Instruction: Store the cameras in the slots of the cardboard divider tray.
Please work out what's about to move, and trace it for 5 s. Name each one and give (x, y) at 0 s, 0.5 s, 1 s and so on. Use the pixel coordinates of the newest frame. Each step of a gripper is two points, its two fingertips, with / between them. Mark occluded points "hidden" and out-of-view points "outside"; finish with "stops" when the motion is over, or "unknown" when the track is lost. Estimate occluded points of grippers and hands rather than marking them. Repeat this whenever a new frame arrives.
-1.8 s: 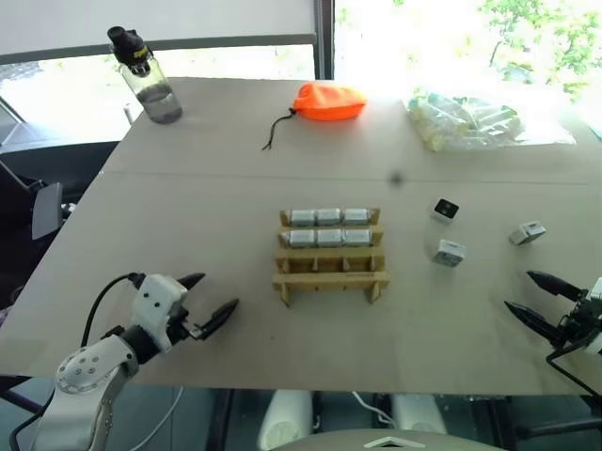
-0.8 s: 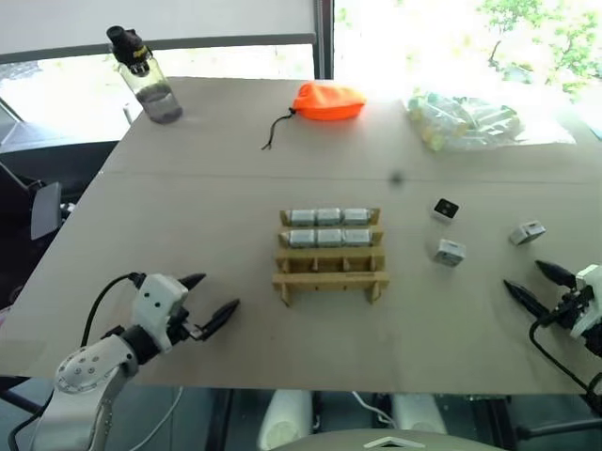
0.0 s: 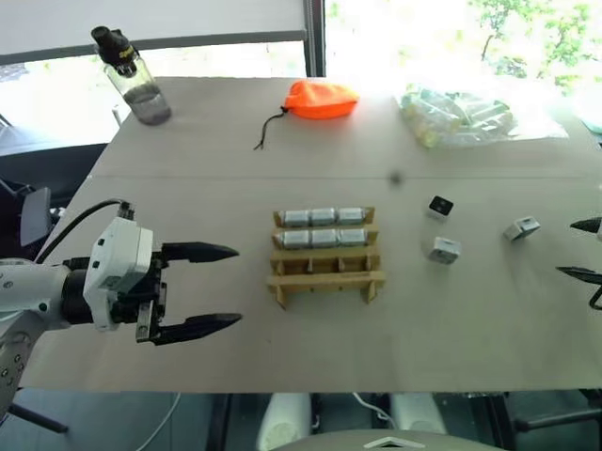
small silver camera: (522, 228) (523, 228) (523, 228) (523, 228) (523, 228) (522, 228) (520, 228) (508, 219) (407, 218) (323, 235) (294, 256)
left gripper: (239, 254)/(243, 317) (260, 260)/(262, 323) (257, 263)/(260, 326) (256, 262)/(260, 325) (256, 257)/(260, 320) (251, 257)/(256, 322) (249, 255)/(254, 321) (253, 246)/(257, 312) (238, 231)/(246, 290) (218, 232)/(227, 286) (205, 243)/(214, 296)
right gripper: (570, 225)/(556, 268) (530, 210)/(534, 254) (518, 205)/(522, 246) (520, 199)/(517, 241) (523, 200)/(518, 241) (521, 210)/(517, 243) (520, 217)/(507, 238) (508, 211)/(488, 226) (410, 208)/(392, 226) (327, 225)/(314, 243) (295, 247)/(288, 263)

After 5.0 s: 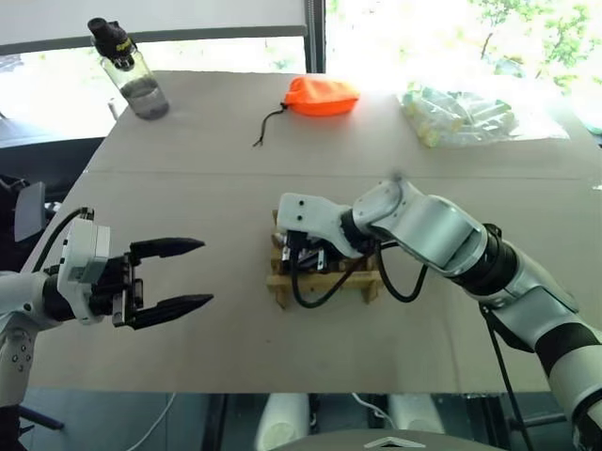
small silver camera: (294, 256) (298, 263) (302, 268) stops
small silver camera: hidden hidden (450, 252) (449, 250) (447, 248) (419, 252) (370, 257) (332, 261) stops
left gripper: (205, 243)/(214, 296) (213, 243)/(221, 297) (225, 242)/(231, 297) (235, 237)/(239, 295) (245, 231)/(247, 293) (245, 237)/(246, 299) (242, 248)/(243, 310) (239, 256)/(239, 318) (243, 253)/(241, 314) (247, 244)/(247, 305) (252, 236)/(252, 297)
right gripper: (295, 247)/(288, 263) (307, 229)/(304, 259) (358, 211)/(352, 245) (402, 224)/(393, 249) (446, 236)/(434, 252) (425, 242)/(416, 257) (377, 247)/(368, 263) (340, 251)/(330, 268) (349, 241)/(343, 273) (405, 166)/(389, 206) (444, 190)/(424, 222)

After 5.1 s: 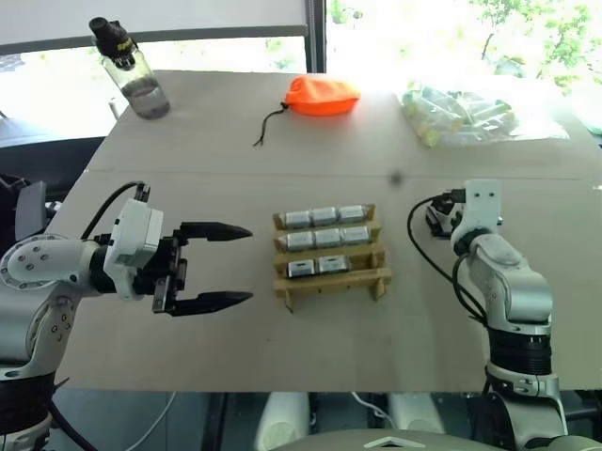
small silver camera with black face: (440, 209) (438, 208) (440, 205) (418, 182) (388, 189) (379, 190) (374, 186) (388, 219) (382, 233) (374, 247) (372, 253)
left gripper: (253, 235)/(253, 295) (251, 232)/(251, 292) (254, 224)/(252, 284) (317, 176)/(321, 222) (356, 161)/(360, 202) (367, 166)/(371, 197) (372, 173)/(377, 191) (388, 211)/(392, 228) (382, 227)/(388, 243) (373, 241)/(380, 256) (371, 247)/(376, 262)
right gripper: (451, 195)/(431, 225) (447, 199)/(428, 216) (447, 198)/(431, 213) (417, 167)/(414, 191) (380, 175)/(381, 195) (368, 174)/(372, 197) (362, 168)/(370, 196) (427, 188)/(420, 223) (471, 237)/(460, 271) (470, 256)/(467, 295) (467, 257)/(467, 299)

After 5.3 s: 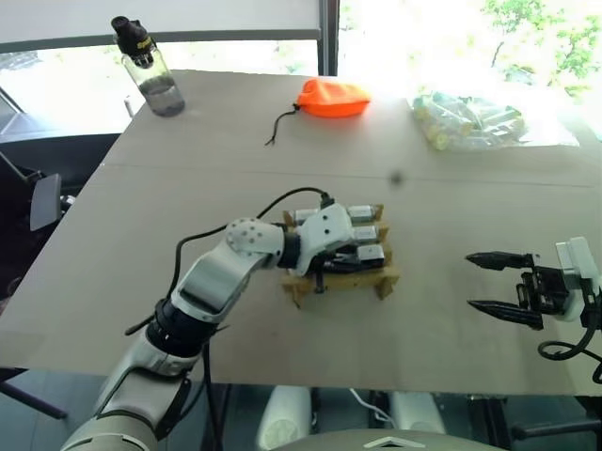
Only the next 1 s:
left gripper: (369, 251)/(374, 266) (366, 243)/(372, 278) (307, 222)/(326, 263)

